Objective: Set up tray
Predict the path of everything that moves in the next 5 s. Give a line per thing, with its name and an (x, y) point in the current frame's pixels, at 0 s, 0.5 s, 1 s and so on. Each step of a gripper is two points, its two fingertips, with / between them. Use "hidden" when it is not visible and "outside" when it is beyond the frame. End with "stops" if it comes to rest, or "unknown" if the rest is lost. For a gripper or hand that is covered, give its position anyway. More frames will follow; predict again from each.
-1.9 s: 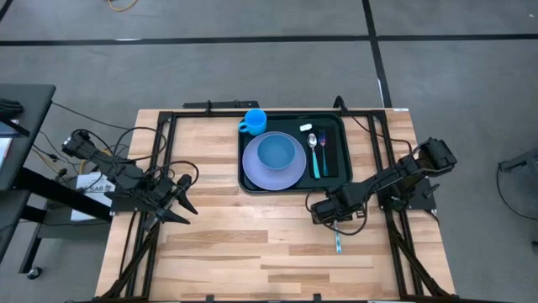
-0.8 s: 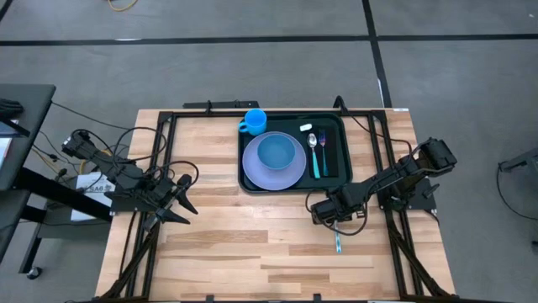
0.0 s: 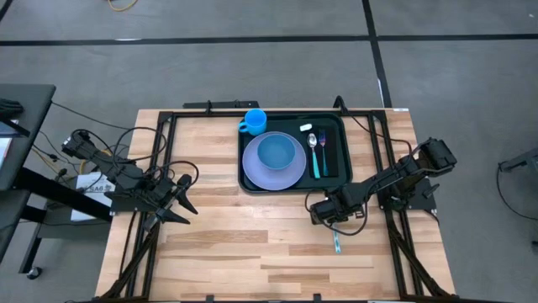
table knife with light blue handle: (334, 225) (334, 226) (336, 233) (334, 236) (331, 228) (331, 210) (334, 175) (335, 158) (333, 154) stops
robot's right gripper: (335, 220)/(336, 220) (335, 220)/(335, 220) (333, 227)/(333, 227) (333, 233)/(333, 233) (326, 226)/(326, 226) (331, 204)/(331, 204) (333, 171)/(333, 171) (337, 151)/(337, 151) stops

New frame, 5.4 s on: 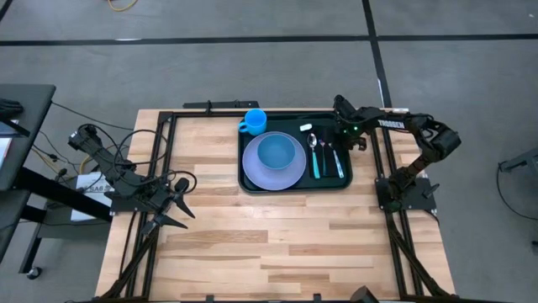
robot's right gripper: (331, 148)/(335, 149) (338, 158)/(343, 159) (337, 159)/(343, 159) (339, 158)/(342, 158) (339, 157)/(340, 157) (338, 157)/(338, 157) (334, 149)/(334, 149) (334, 151)/(334, 151) (332, 151)/(333, 151) stops

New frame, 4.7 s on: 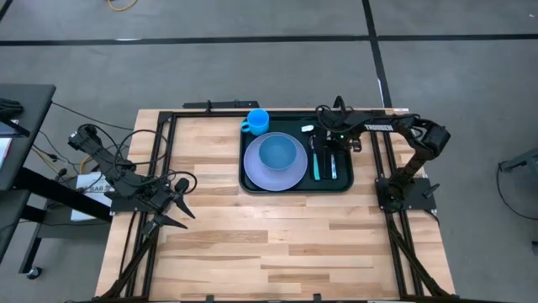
robot's left gripper: (195, 219)/(188, 228) (195, 220)/(188, 228) (195, 220)/(188, 228) (195, 220)/(188, 228) (195, 220)/(188, 228) (209, 188)/(209, 198) stops
robot's right gripper: (331, 154)/(331, 154) (330, 154)/(332, 154) (329, 154)/(332, 154) (328, 155)/(332, 155) (337, 148)/(341, 147) (339, 153)/(342, 151) (331, 177)/(332, 173) (324, 190)/(324, 185) (328, 204)/(327, 199) stops

